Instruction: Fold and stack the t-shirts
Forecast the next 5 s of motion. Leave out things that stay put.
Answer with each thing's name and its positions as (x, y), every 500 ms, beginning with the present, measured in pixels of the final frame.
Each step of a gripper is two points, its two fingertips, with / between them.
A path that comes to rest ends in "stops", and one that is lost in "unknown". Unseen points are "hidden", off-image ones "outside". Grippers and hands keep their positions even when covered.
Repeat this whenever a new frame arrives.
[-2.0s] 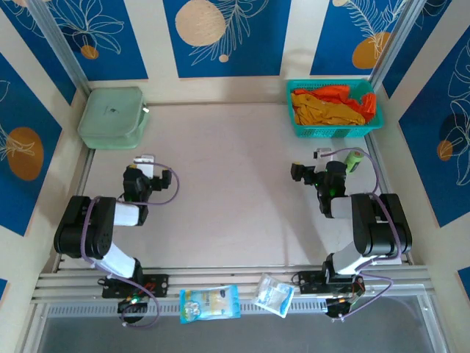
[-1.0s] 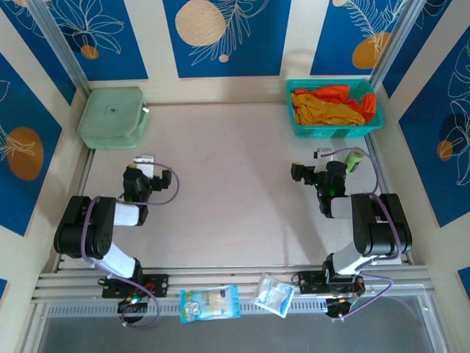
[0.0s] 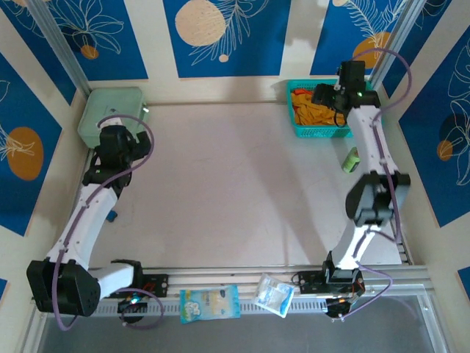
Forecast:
mustard yellow t-shirt: (325, 112) (325, 112) (325, 112) (325, 108) (303, 121) (266, 146) (249, 159) (246, 165) (243, 171) (238, 170) (231, 166)
robot's left gripper: (112, 146)/(140, 137) (125, 162)/(152, 155) (128, 162)/(156, 156) (130, 163)/(157, 156) (130, 156)/(157, 150) (120, 153)/(150, 148) (122, 155)/(151, 151) (170, 167)/(196, 169) (214, 173)/(234, 181) (213, 171)/(213, 171) (197, 152)/(198, 152)
robot's right gripper: (320, 97)/(343, 103) (312, 113)/(329, 117) (314, 117)/(325, 120) (318, 110)/(318, 110) (308, 55)/(308, 55) (223, 120)/(223, 120) (215, 198)/(218, 197) (251, 165)/(267, 168) (276, 159)/(291, 165) (281, 164)/(281, 164) (274, 140)/(274, 140)

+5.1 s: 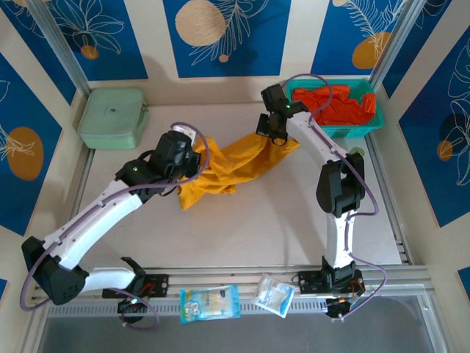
mustard yellow t-shirt: (230, 165) (229, 164) (236, 171) (244, 179) (249, 181) (249, 181) (249, 181) (241, 180) (233, 180) (229, 184) (224, 188)
robot's left gripper: (193, 155)/(193, 155) (195, 169)/(195, 169) (267, 208)/(267, 208) (287, 213)/(298, 229) (232, 156)/(254, 167) (221, 151)/(235, 155) (225, 156)/(228, 157) (204, 170)/(204, 170) (184, 198)/(184, 198) (166, 194)/(186, 191) (194, 149)/(212, 148)
robot's right gripper: (269, 132)/(269, 132) (237, 113)/(237, 113) (214, 114)/(214, 114) (268, 127)/(270, 128) (273, 155)/(291, 160) (268, 160)/(282, 163) (268, 153)/(274, 154) (275, 145)/(275, 145) (248, 136)/(248, 137) (244, 139)/(257, 140) (261, 178)/(276, 180)

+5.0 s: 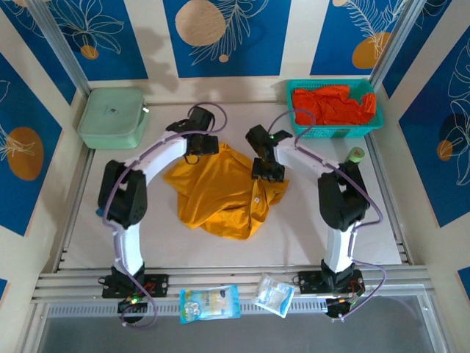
mustard yellow t-shirt: (224, 188) (222, 189) (220, 191) (217, 192) (213, 201) (211, 204) (211, 204) (212, 194) (214, 179) (216, 164) (216, 161)
robot's left gripper: (193, 150)/(212, 148) (210, 146)/(212, 146) (201, 155)/(202, 155) (196, 158)/(196, 158) (192, 162)/(193, 162) (191, 161)/(192, 161) (191, 164)/(191, 164) (186, 165)/(187, 165) (185, 163)/(185, 163) (165, 132)/(179, 130) (148, 151)/(173, 146)
robot's right gripper: (261, 178)/(276, 179) (279, 191)/(293, 197) (275, 179)/(279, 182) (258, 165)/(258, 165) (227, 217)/(238, 215) (248, 202)/(264, 207) (252, 203)/(252, 203) (254, 141)/(254, 141) (261, 111)/(261, 111) (254, 110)/(270, 110) (248, 149)/(266, 148)

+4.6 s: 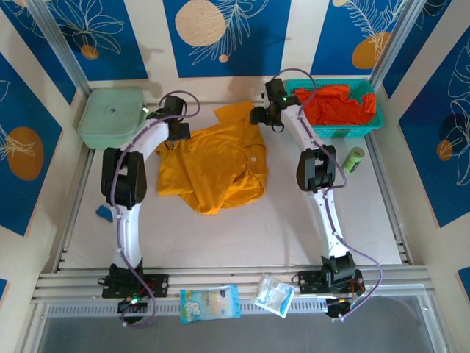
mustard yellow t-shirt: (216, 161) (216, 161) (216, 161) (217, 162) (226, 164) (235, 166) (235, 167) (237, 168) (240, 170) stops
robot's left gripper: (160, 137)/(182, 134) (148, 162)/(171, 157) (154, 184)/(173, 179) (164, 181)/(171, 179) (165, 180)/(166, 180) (154, 175)/(174, 170) (156, 176)/(175, 171) (165, 163)/(181, 159) (165, 163)/(182, 159) (162, 152)/(182, 148) (167, 159)/(184, 156)
robot's right gripper: (254, 121)/(270, 121) (245, 160)/(263, 159) (257, 196)/(271, 198) (270, 198)/(271, 198) (306, 194)/(306, 194) (304, 177)/(316, 180) (265, 206)/(277, 207) (270, 216)/(271, 216) (263, 206)/(275, 206) (196, 205)/(206, 197) (188, 198)/(194, 191)

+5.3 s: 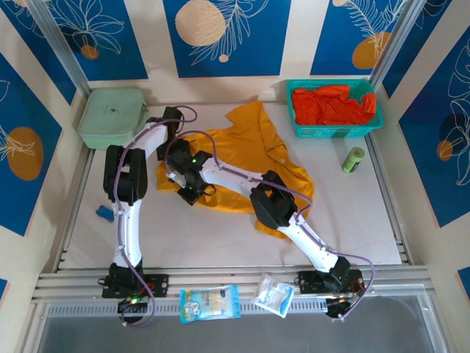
robot's left gripper: (167, 158)/(184, 156) (167, 158)/(184, 156) (160, 156)/(183, 153) (144, 192)/(164, 186) (150, 207)/(163, 201) (154, 205)/(165, 200) (156, 203)/(167, 198) (157, 201)/(167, 196) (161, 198)/(162, 198) (131, 173)/(147, 167) (130, 185)/(146, 179)
robot's right gripper: (192, 199)/(193, 199) (192, 216)/(192, 216) (198, 219)/(202, 214) (188, 182)/(196, 178) (201, 176)/(212, 172) (216, 173)/(216, 173) (218, 172)/(219, 172) (217, 173)/(217, 173) (213, 176)/(217, 175) (184, 179)/(198, 171) (182, 190)/(189, 180)

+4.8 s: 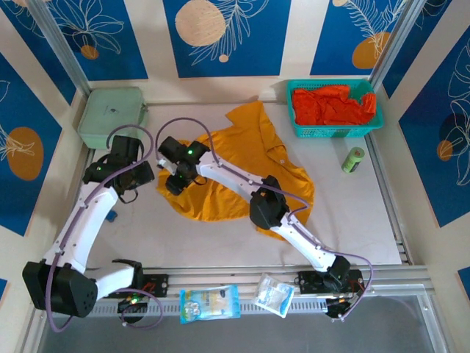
robot's left gripper: (128, 179)/(145, 173) (130, 186)/(146, 180) (138, 197)/(153, 191) (156, 195)/(168, 190) (175, 192)/(185, 187) (175, 192)/(186, 188) (177, 192)/(189, 188) (175, 195)/(187, 192) (178, 195)/(178, 195) (172, 204)/(173, 204) (165, 233)/(176, 224)
robot's right gripper: (177, 189)/(186, 179) (184, 181)/(185, 180) (190, 180)/(190, 180) (201, 175)/(202, 175) (203, 175)/(203, 175) (202, 175)/(202, 175) (201, 176)/(201, 176) (200, 177)/(200, 177) (196, 179)/(204, 180) (204, 177)/(211, 179) (198, 180)/(207, 184)

